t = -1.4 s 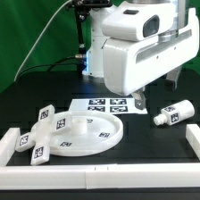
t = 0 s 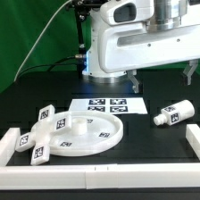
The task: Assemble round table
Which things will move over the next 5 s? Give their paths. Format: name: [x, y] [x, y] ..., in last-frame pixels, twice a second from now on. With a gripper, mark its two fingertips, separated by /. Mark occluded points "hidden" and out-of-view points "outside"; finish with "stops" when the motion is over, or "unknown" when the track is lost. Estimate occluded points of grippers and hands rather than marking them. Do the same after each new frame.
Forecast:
white cylindrical table leg: [176, 113] [176, 113] [176, 113] [176, 113] [176, 113] [174, 111] [166, 103] [164, 98] [167, 99] [168, 100] [162, 100]
gripper: [143, 91]/[180, 85] [147, 89]/[180, 93] [155, 89]/[184, 96] [155, 103]/[179, 111] [157, 108]/[178, 116] [160, 110]/[178, 117] [159, 106]/[169, 110] [156, 95]/[159, 101] [158, 93]/[155, 100] [166, 94]/[161, 102] [156, 92]/[151, 101]

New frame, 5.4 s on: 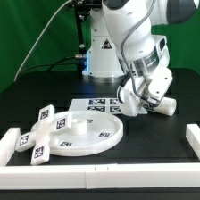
gripper: [154, 98]/[149, 106] [155, 97]/[149, 108] [157, 94]/[147, 112] [155, 79]/[147, 97] [154, 76]/[147, 94] [136, 78]/[138, 94] [130, 83]/[142, 96] [90, 78]/[114, 79] [81, 85]/[106, 86] [44, 102]/[70, 103] [38, 108]/[63, 108]

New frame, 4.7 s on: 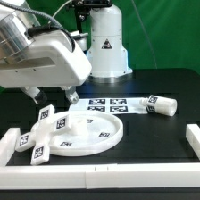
white cross-shaped table base: [43, 134] [43, 134] [43, 134] [45, 134] [54, 134] [60, 133] [67, 134] [60, 134] [64, 134] [82, 133] [86, 132]
white round tabletop: [77, 132] [77, 132] [77, 132] [77, 132] [75, 132] [73, 131] stops
gripper: [44, 102]/[70, 102] [26, 108]/[50, 108] [21, 129]/[44, 133] [22, 126]/[44, 129] [34, 133]/[56, 138] [41, 135]/[64, 139] [48, 136]/[73, 140] [52, 139]/[72, 142] [53, 137]/[68, 139] [52, 99]/[53, 99] [51, 101]/[51, 101]

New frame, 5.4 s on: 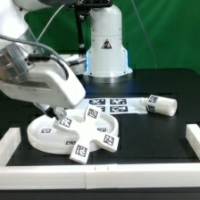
white cross-shaped table base: [86, 133] [86, 133] [86, 133] [86, 133] [80, 120] [67, 100] [67, 101] [101, 95] [105, 96] [108, 98] [110, 103]
white round tabletop: [73, 131] [73, 131] [73, 131] [73, 131] [66, 126] [56, 117] stops
gripper: [54, 116]/[59, 117] [50, 117]/[68, 122] [54, 122]/[74, 128] [59, 122]/[67, 124] [59, 109]/[63, 109] [45, 85]/[48, 84] [45, 89]/[48, 88] [80, 81]/[83, 82] [82, 83]/[85, 84] [95, 86]/[98, 87] [97, 87]/[100, 88]

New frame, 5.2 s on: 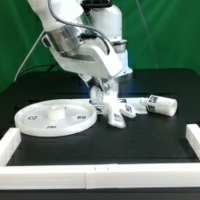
white cross-shaped table base: [111, 105] [107, 107] [107, 107] [107, 107] [107, 107] [107, 107] [107, 107] stops
white round tabletop: [56, 117] [56, 117] [56, 117] [56, 117] [56, 117] [56, 118] [56, 118] [57, 118] [55, 118] [53, 118] [52, 115]
gripper: [94, 87]/[103, 89] [91, 86]/[107, 90] [73, 81]/[90, 82] [60, 81]/[79, 82] [40, 97]/[65, 94] [38, 100]/[64, 96] [36, 109]/[62, 107] [43, 107]/[69, 106] [43, 111]/[69, 110] [47, 111]/[63, 110] [42, 109]/[58, 108]

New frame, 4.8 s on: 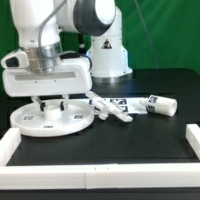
white round tabletop: [52, 117] [52, 112] [52, 107] [55, 103] [70, 108] [87, 114] [111, 126] [123, 134] [131, 139] [139, 145] [142, 147]
gripper: [45, 110]/[61, 109] [45, 106]/[61, 104] [35, 95]/[51, 93] [46, 93]/[64, 91] [64, 97]/[83, 96] [77, 103]/[98, 103] [96, 113]/[116, 114] [119, 124]/[139, 126] [129, 131]/[149, 135] [132, 137]/[153, 141] [127, 135]/[158, 142]

